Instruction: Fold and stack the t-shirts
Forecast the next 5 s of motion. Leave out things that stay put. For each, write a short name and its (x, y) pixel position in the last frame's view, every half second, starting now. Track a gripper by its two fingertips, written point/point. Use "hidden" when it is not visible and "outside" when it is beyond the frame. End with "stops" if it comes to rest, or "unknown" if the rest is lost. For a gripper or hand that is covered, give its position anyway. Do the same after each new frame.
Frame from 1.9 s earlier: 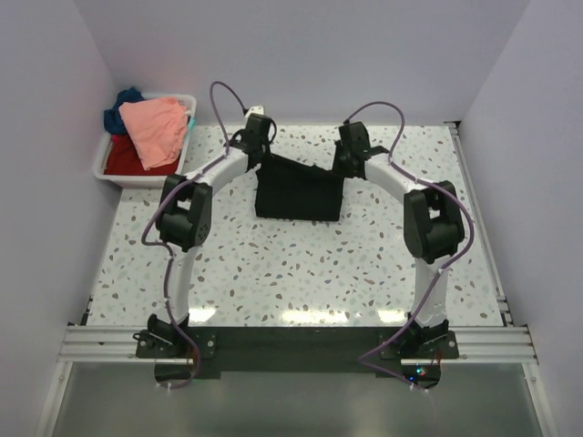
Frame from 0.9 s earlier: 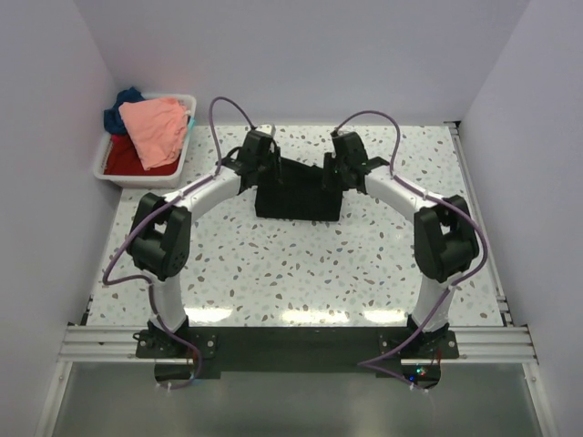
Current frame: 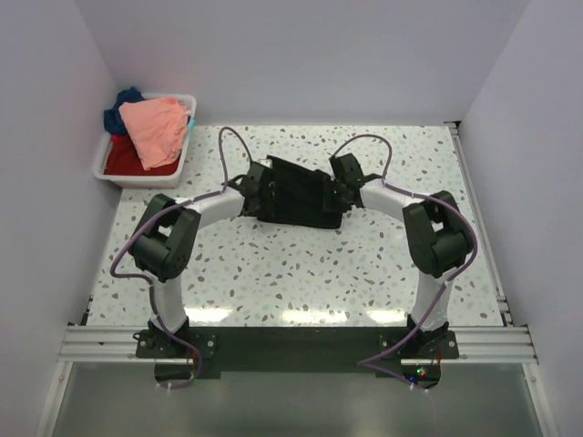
black t-shirt: (300, 195) (303, 205) (305, 212) (307, 217) (307, 215) (308, 209) (310, 208) (308, 208) stops
robot's left gripper: (260, 214)/(271, 214) (263, 227)/(272, 228) (255, 243)/(270, 245) (258, 202)/(276, 201) (266, 201)/(283, 200) (259, 197)/(276, 195) (254, 198)/(271, 197) (237, 185)/(257, 181) (230, 197)/(250, 193) stops
robot's right gripper: (323, 211)/(327, 212) (329, 220)/(333, 220) (334, 223)/(338, 223) (337, 193)/(343, 193) (331, 195)/(336, 195) (332, 189)/(336, 190) (335, 187)/(340, 188) (346, 182)/(361, 185) (346, 191)/(363, 195) (336, 198)/(350, 202) (336, 207)/(341, 209)

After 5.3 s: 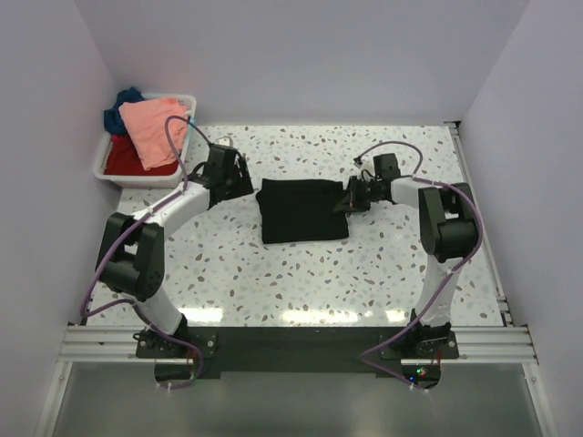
black t-shirt: (303, 210) (312, 200) (347, 167) (387, 150) (408, 145) (423, 144) (426, 146) (428, 148) (430, 149) (434, 151) (436, 152)
robot's left gripper: (232, 193)/(251, 188) (229, 194)/(248, 190) (228, 194)/(247, 189) (231, 186)/(250, 183) (236, 181)/(255, 178) (237, 184)/(256, 180) (238, 184)/(257, 180) (235, 192)/(254, 189) stops
robot's right gripper: (335, 211)/(335, 211) (345, 192)/(345, 192) (378, 159)/(378, 159) (422, 145)/(422, 145) (440, 140)/(440, 140) (447, 135)/(461, 136) (426, 142)/(440, 143) (379, 153)/(392, 154) (386, 156)/(397, 159) (397, 164)/(406, 167) (399, 170)/(409, 172)

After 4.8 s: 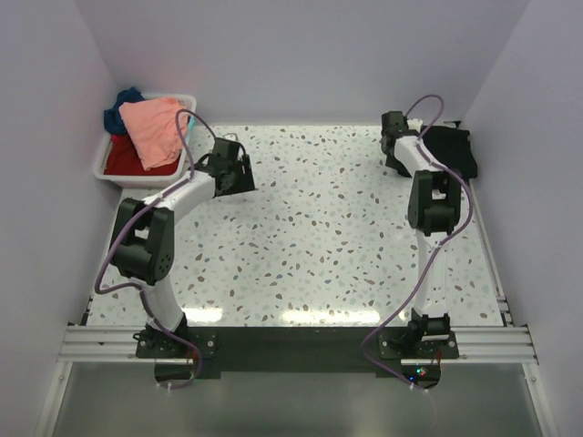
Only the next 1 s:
robot's right gripper: (401, 169)/(410, 171) (388, 157)/(403, 160) (371, 148)/(389, 150)

